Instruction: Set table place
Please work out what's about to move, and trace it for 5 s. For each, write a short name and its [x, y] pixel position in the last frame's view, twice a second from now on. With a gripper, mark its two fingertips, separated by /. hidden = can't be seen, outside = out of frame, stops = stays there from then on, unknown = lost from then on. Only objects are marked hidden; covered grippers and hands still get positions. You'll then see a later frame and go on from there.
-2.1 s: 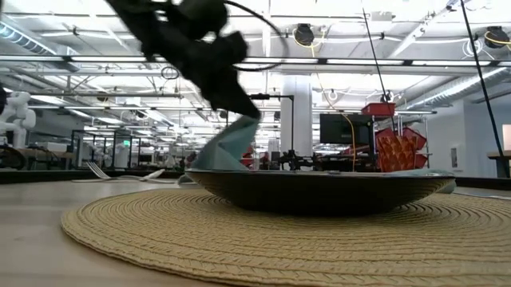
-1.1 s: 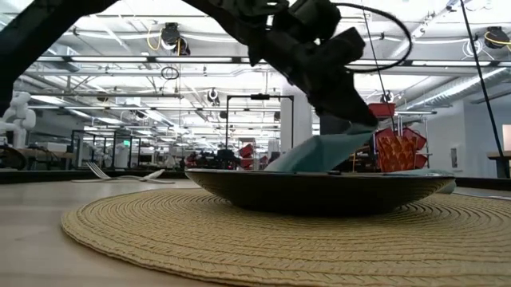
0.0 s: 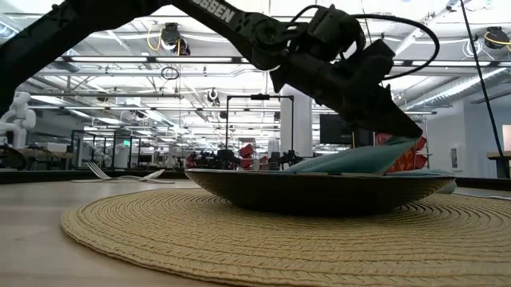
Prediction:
teal cloth napkin: [370, 166] [378, 163] [379, 167] [378, 174] stops
robot's left gripper: [418, 130]/[418, 130] [432, 116]/[438, 111] [437, 121]/[446, 114] [400, 150]/[407, 148] [278, 61]/[281, 60] outside outside [135, 18]/[132, 14] [138, 16]/[135, 12] [138, 16]/[135, 12] [140, 15]/[137, 8]
robot's right gripper: outside outside outside outside outside [357, 103]/[364, 102] [321, 136]/[330, 138] [339, 184]/[348, 183] [344, 185]/[349, 183] [346, 177]/[350, 175] [345, 177]/[354, 174]

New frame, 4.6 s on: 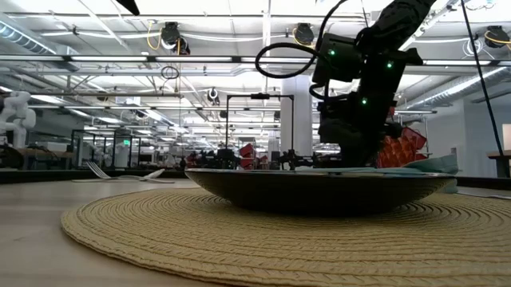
robot's left gripper: [138, 16]/[135, 12] [147, 21]/[144, 14] [160, 39]/[157, 32] [163, 40]/[160, 33] [192, 84]/[191, 78] [253, 134]/[254, 128] [295, 155]/[297, 147] [310, 170]/[313, 164] [310, 197]/[314, 193] [306, 202]/[310, 199] [306, 202]/[309, 200]
robot's right gripper: [346, 177]/[350, 175] [348, 178]/[357, 174] [346, 183]/[355, 179] [347, 187]/[349, 186] [347, 186]/[348, 186] [339, 172]/[339, 172] [335, 167]/[335, 167] [335, 167]/[335, 167] [333, 164]/[333, 164] [347, 145]/[347, 145] [375, 148]/[375, 148]

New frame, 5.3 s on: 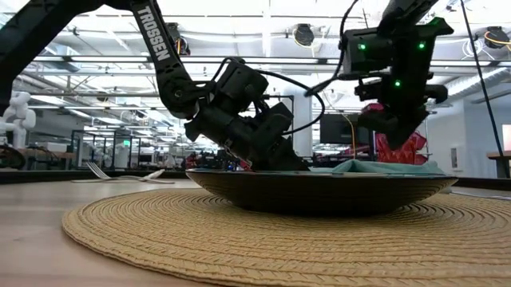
round woven placemat: [308, 233] [306, 234] [303, 234] [303, 234] [303, 234] [303, 234] [299, 235] [295, 236] stops
robot's left gripper: [306, 202]/[309, 200] [303, 204]/[306, 201] [299, 207]/[301, 204] [299, 207]/[301, 205] [299, 207]/[301, 205] [299, 208]/[301, 205] [295, 209]/[298, 206] stops
robot's right gripper: [392, 148]/[397, 145] [367, 150]/[374, 148] [414, 167]/[415, 164] [454, 198]/[452, 194] [446, 185]/[443, 182] [425, 155]/[423, 153] [420, 152]/[416, 150] [454, 193]/[445, 192] [441, 148]/[429, 152] [449, 161]/[436, 162] [446, 187]/[427, 176]

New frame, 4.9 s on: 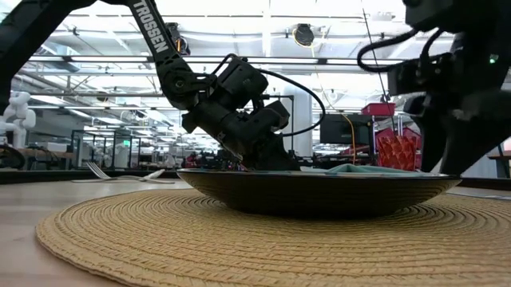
teal cloth napkin: [367, 175] [367, 175] [367, 175] [367, 175] [367, 171] [367, 166] [368, 168] [368, 170] [366, 170] [364, 169] [356, 166]
round woven placemat: [293, 237] [291, 238] [281, 240] [281, 240] [281, 240] [281, 240] [276, 241] [271, 242] stops
robot's left gripper: [293, 209]/[295, 206] [293, 210]/[295, 206] [293, 210]/[295, 206] [293, 210]/[295, 206] [293, 210]/[295, 206] [293, 210]/[295, 206] [287, 210]/[288, 206] [294, 142]/[297, 134] [310, 150]/[316, 143] [324, 174]/[331, 169] [322, 185]/[330, 183]
robot's right gripper: [443, 180]/[426, 171] [438, 188]/[421, 173] [434, 195]/[421, 184] [421, 201]/[420, 200] [412, 176]/[412, 176] [387, 153]/[387, 153] [423, 167]/[423, 167] [415, 172]/[415, 172] [412, 172]/[412, 172] [410, 171]/[410, 171] [380, 142]/[380, 142]

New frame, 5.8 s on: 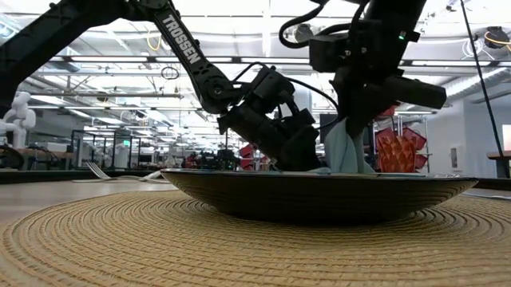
teal cloth napkin: [343, 162] [352, 166] [361, 170] [368, 174] [367, 175] [367, 175] [362, 176] [353, 177] [349, 178] [346, 178] [341, 178]
robot's left gripper: [321, 185]/[329, 183] [321, 185]/[329, 183] [321, 186]/[328, 184] [313, 190]/[320, 190] [304, 145]/[310, 142] [301, 148]/[305, 146] [297, 161]/[299, 161] [278, 179]/[278, 180] [265, 194]/[267, 193] [268, 187]/[270, 187] [262, 186]/[262, 187]
robot's right gripper: [345, 140]/[342, 138] [356, 112]/[346, 105] [354, 82]/[363, 81] [387, 96]/[399, 99] [389, 118]/[396, 118] [376, 151]/[387, 151] [370, 169]/[382, 168] [381, 188]/[391, 186] [358, 182]/[368, 179] [359, 172]/[365, 169] [390, 165]/[395, 167]

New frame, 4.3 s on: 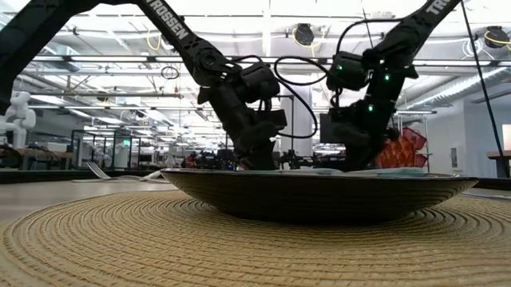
teal cloth napkin: [347, 178] [343, 178] [333, 177] [319, 176] [309, 177] [304, 177] [308, 173] [305, 178] [305, 178] hidden hidden
robot's left gripper: [269, 189]/[273, 189] [265, 186]/[267, 187] [261, 186]/[262, 187] [262, 188]/[264, 186] [256, 194]/[258, 192] [243, 178]/[249, 171] [256, 160]/[263, 158] [251, 160]/[255, 161] [259, 152]/[261, 151] [241, 183]/[244, 184] [235, 189]/[241, 191]
robot's right gripper: [348, 174]/[356, 172] [374, 159]/[379, 160] [397, 199]/[402, 197] [365, 196]/[370, 193] [352, 190]/[358, 188] [339, 185]/[345, 183] [331, 166]/[337, 164] [339, 156]/[345, 155] [327, 165]/[334, 164] [332, 189]/[339, 187] [324, 194]/[329, 191]

